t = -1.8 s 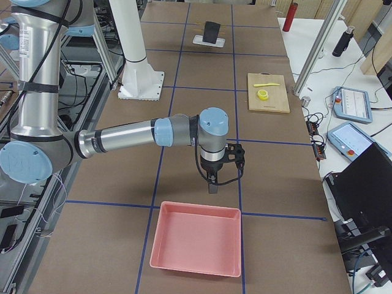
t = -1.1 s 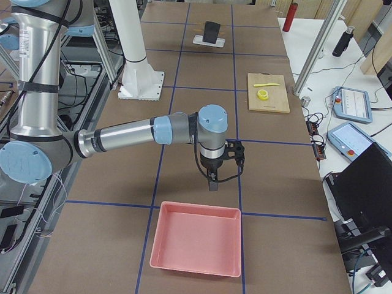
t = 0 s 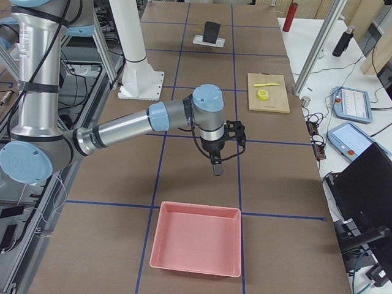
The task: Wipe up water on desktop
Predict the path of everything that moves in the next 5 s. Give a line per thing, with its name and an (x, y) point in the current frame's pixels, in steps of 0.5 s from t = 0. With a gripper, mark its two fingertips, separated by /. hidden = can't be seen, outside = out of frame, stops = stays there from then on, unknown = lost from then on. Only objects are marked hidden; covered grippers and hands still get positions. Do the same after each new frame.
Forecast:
robot's left gripper: outside outside outside (221, 0)/(218, 3) (216, 12)/(214, 15) (213, 19)/(211, 22) (212, 23)/(211, 25) (212, 25)/(210, 26) stops

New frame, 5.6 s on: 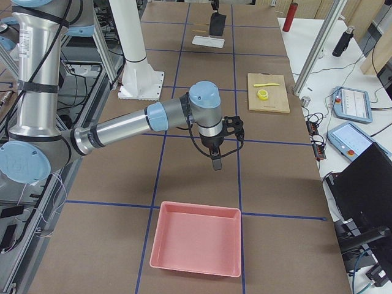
dark grey cloth: (217, 24) (224, 22) (231, 20) (234, 30) (236, 40) (227, 45) (218, 50) (214, 53) (213, 54) (215, 58) (217, 63)
robot's left gripper: (216, 19)/(216, 19) (223, 14)/(223, 14) (229, 13)/(229, 13) (232, 24)/(232, 24) (234, 33)/(235, 33) (229, 36)/(229, 36) (216, 41)/(216, 41) (211, 44)/(211, 44) (211, 44)/(211, 44) (211, 44)/(211, 44) (212, 45)/(215, 41)
robot's right gripper: (215, 149)/(219, 168) (221, 138)/(228, 156) (225, 109)/(236, 123) (222, 82)/(234, 92) (213, 69)/(223, 76) (206, 63)/(215, 69) (205, 62)/(214, 68) (204, 62)/(212, 67) (207, 63)/(210, 65) (209, 64)/(209, 64) (214, 63)/(214, 63)

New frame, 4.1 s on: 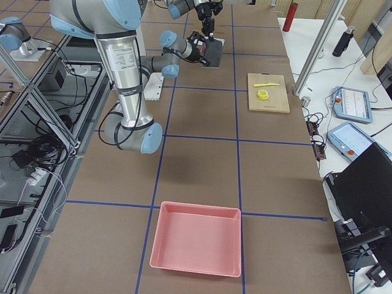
dark grey cloth: (213, 54) (215, 59) (217, 64) (223, 69) (229, 82) (235, 96) (234, 110) (230, 124) (219, 159) (214, 180) (216, 164)
robot's left gripper: (211, 44)/(211, 44) (211, 45)/(211, 44) (212, 45)/(215, 41) (218, 40)/(219, 39) (225, 21)/(224, 23) (224, 4)/(220, 8) outside/(215, 1) outside stops
robot's right gripper: (208, 64)/(210, 65) (209, 64)/(209, 64) (215, 62)/(215, 63) (225, 63)/(225, 63) (235, 75)/(235, 75) (240, 93)/(241, 93) (239, 101)/(239, 101) (231, 120)/(231, 121) (209, 162)/(209, 162) (215, 180)/(215, 181) (223, 150)/(223, 150)

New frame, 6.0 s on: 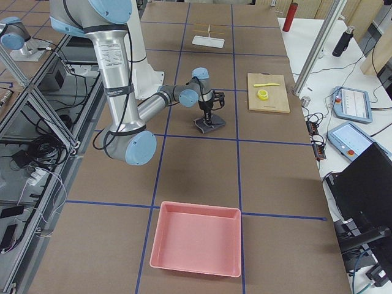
dark grey cloth: (210, 123) (206, 136) (201, 150) (196, 163) (197, 135) (197, 104) (194, 118) (193, 128) (192, 138) (191, 147) (192, 131)
robot's right gripper: (210, 125)/(210, 126) (198, 157)/(198, 157) (189, 181)/(189, 182) (198, 165)/(198, 166) (201, 124)/(201, 125) (198, 99)/(198, 99) (192, 119)/(192, 119) (184, 148)/(184, 148) (180, 168)/(180, 169) (186, 155)/(186, 155) (190, 129)/(190, 129)

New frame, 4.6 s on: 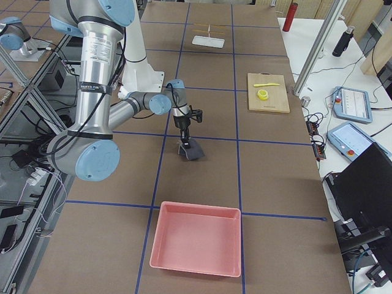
dark grey cloth: (191, 149) (193, 125) (198, 108) (213, 106) (210, 128) (197, 165) (183, 201) (179, 220) (182, 223) (186, 227) (187, 231)
robot's right gripper: (188, 149)/(188, 149) (190, 122)/(190, 122) (194, 97)/(193, 97) (207, 94)/(207, 94) (221, 114)/(221, 114) (213, 151)/(214, 152) (188, 195)/(188, 195) (159, 228)/(160, 229) (163, 234)/(163, 235) (172, 230)/(172, 231) (182, 229)/(182, 229)

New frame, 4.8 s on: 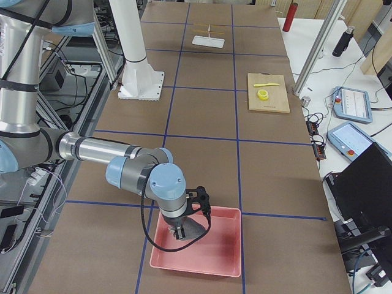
dark grey cloth: (187, 229) (186, 234) (184, 239) (183, 243) stops
robot's right gripper: (180, 227)/(180, 228) (180, 230)/(180, 231) (174, 231)/(175, 232) (173, 221)/(177, 238) (192, 201)/(188, 225) (208, 184)/(205, 206) (208, 183)/(206, 205) (206, 184)/(204, 206) (202, 184)/(201, 205) (203, 178)/(202, 199) (203, 177)/(203, 198)

